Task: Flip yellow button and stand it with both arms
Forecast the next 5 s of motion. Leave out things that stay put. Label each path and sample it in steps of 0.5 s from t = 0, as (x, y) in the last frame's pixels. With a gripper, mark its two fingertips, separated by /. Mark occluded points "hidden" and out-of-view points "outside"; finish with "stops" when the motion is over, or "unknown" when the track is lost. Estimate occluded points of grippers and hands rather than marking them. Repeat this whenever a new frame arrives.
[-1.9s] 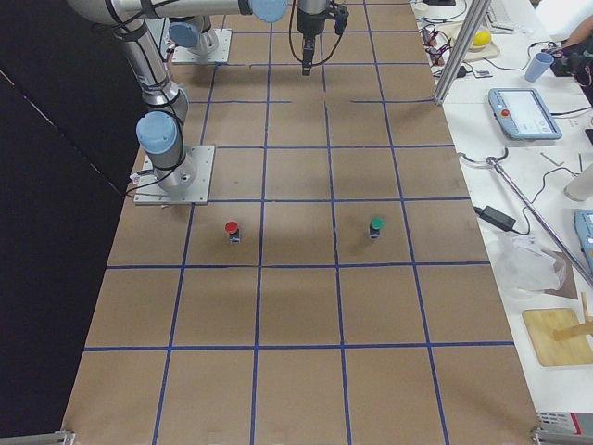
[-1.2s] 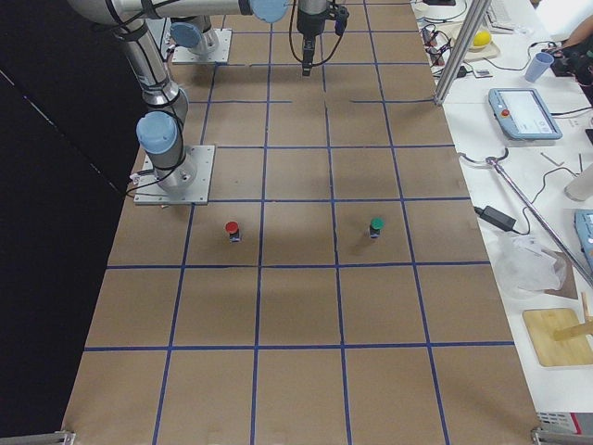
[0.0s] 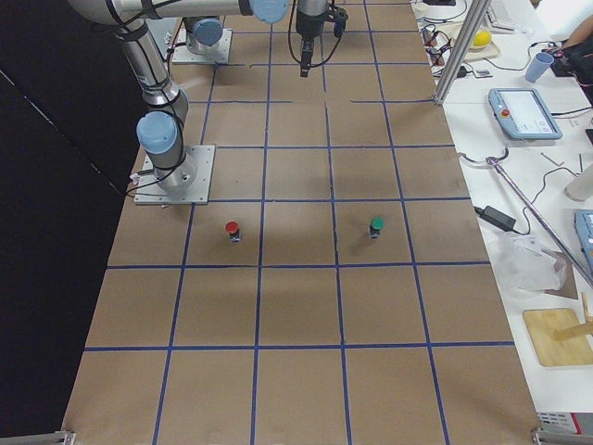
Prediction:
robot's left gripper: outside outside/(316, 5) (317, 5)/(312, 14) (311, 6)/(306, 14) (309, 11)/(306, 15) (312, 12)/(310, 15) (315, 23)/(314, 24) (320, 35)/(319, 33) (319, 46)/(319, 42) (321, 48)/(322, 41) (318, 42)/(320, 34)
robot's right gripper: (305, 57)/(303, 76) (313, 59)/(311, 78) (327, 55)/(324, 74) (327, 64)/(324, 83) (311, 55)/(307, 74) (300, 49)/(293, 68) (304, 44)/(295, 64) (310, 38)/(295, 58) (316, 29)/(296, 47) (324, 30)/(302, 47) (332, 35)/(308, 50)

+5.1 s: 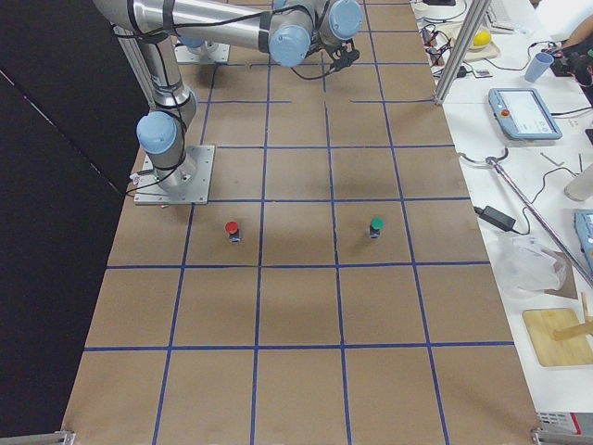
yellow push button: hidden hidden hidden hidden hidden hidden hidden hidden (313, 99) (314, 128) (315, 170)
robot's left gripper: (317, 40)/(319, 31) (317, 35)/(318, 25) (316, 35)/(316, 25) (315, 34)/(315, 24) (316, 33)/(316, 23) (316, 33)/(316, 23) (315, 34)/(315, 18) (311, 36)/(312, 11) (320, 26)/(319, 11) (321, 4)/(321, 1) outside
robot's right gripper: (333, 35)/(310, 50) (335, 34)/(311, 47) (334, 30)/(309, 43) (331, 31)/(309, 42) (327, 33)/(311, 41) (324, 34)/(313, 39) (324, 34)/(313, 39) (326, 40)/(315, 45) (322, 79)/(315, 88) (332, 135)/(330, 145) (331, 175)/(333, 185)

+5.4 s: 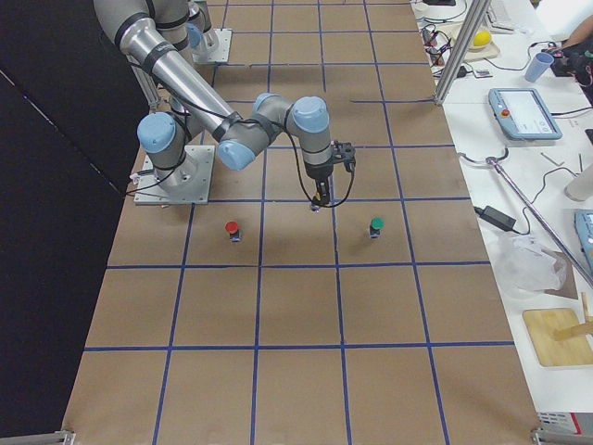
yellow push button: (316, 203) (313, 211) (309, 218) (307, 224) stops
robot's right gripper: (324, 194)/(326, 204) (318, 212)/(320, 222) (316, 213)/(318, 224) (315, 216)/(317, 227) (314, 216)/(316, 228) (313, 212)/(317, 231) (314, 204)/(317, 228) (319, 162)/(318, 187) (312, 97)/(309, 119) (297, 54)/(298, 73) (294, 53)/(294, 72)

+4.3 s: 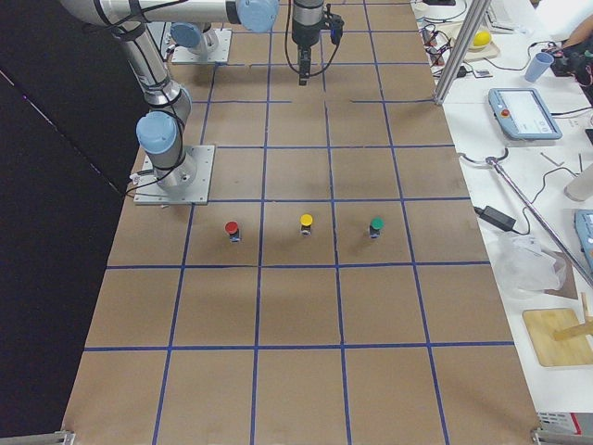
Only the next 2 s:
robot's right gripper: (303, 66)/(303, 86) (294, 52)/(294, 71) stops

